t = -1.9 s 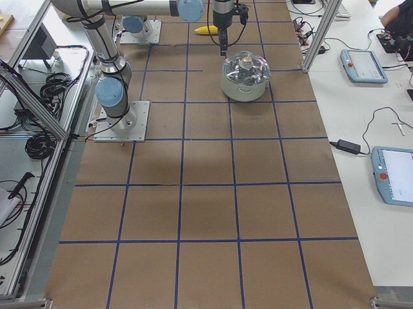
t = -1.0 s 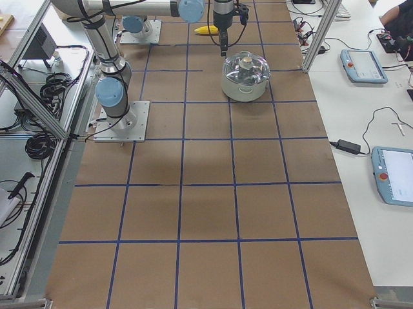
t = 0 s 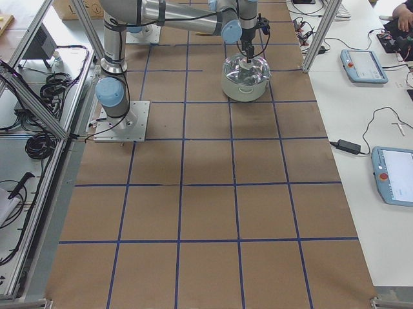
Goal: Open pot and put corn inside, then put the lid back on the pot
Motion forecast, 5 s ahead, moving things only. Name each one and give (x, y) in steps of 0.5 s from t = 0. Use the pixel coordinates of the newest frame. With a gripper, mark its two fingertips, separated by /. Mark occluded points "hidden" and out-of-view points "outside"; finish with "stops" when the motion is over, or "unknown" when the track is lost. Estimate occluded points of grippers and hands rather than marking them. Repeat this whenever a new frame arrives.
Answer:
glass pot lid: (246, 67) (246, 67) (246, 67) (244, 64) (243, 60) (233, 53) (221, 51) (210, 55) (206, 57) stops
yellow corn cob: (209, 30) hidden hidden hidden (209, 30) (209, 30) (209, 30) (209, 30) (211, 29) (215, 28) (221, 30)
left gripper: (249, 62)/(248, 57) (253, 63)/(252, 59) (252, 64)/(251, 59) (249, 59)/(249, 55) (246, 54)/(246, 50) (236, 48)/(236, 44) (223, 46)/(223, 42) (212, 50)/(212, 46) (208, 52)/(208, 49) stops
right gripper: outside outside outside outside outside outside outside (216, 32)/(216, 28) (217, 32)/(217, 28) (220, 31)/(220, 27) (226, 33)/(226, 29)

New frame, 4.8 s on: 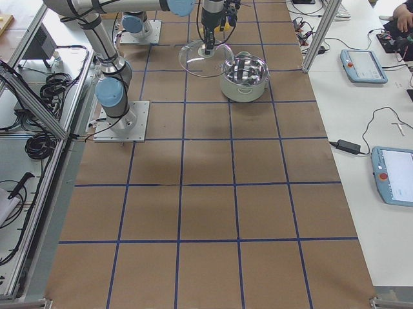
glass pot lid: (206, 58) (206, 58) (206, 59) (206, 59) (206, 59) (206, 60) (218, 60) (232, 60) (246, 60) (245, 62) (244, 65)
yellow corn cob: (217, 27) (227, 33) (236, 41) (243, 54) (244, 64) (245, 74) (245, 78) stops
left gripper: (208, 53)/(208, 50) (208, 54)/(208, 50) (208, 54)/(208, 50) (208, 54)/(208, 50) (208, 55)/(208, 51) (208, 55)/(208, 51) (219, 56)/(219, 52) (234, 56)/(234, 52) (248, 56)/(248, 52) (247, 59)/(247, 54) (247, 61)/(246, 57)
right gripper: (222, 31)/(222, 26) (233, 37)/(233, 32) (244, 44)/(244, 39) (251, 52)/(251, 47) (253, 54)/(253, 49) (255, 57)/(255, 51) outside outside outside outside outside

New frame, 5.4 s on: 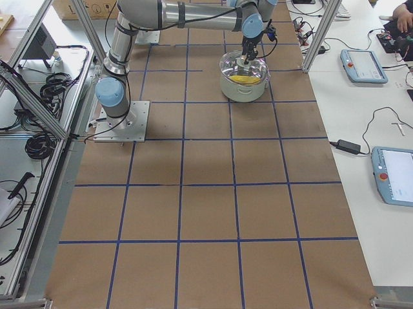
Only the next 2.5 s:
left gripper: (246, 63)/(245, 59) (247, 64)/(246, 59) (247, 64)/(247, 60) (244, 61)/(244, 56) (238, 55)/(237, 50) (227, 49)/(226, 43)

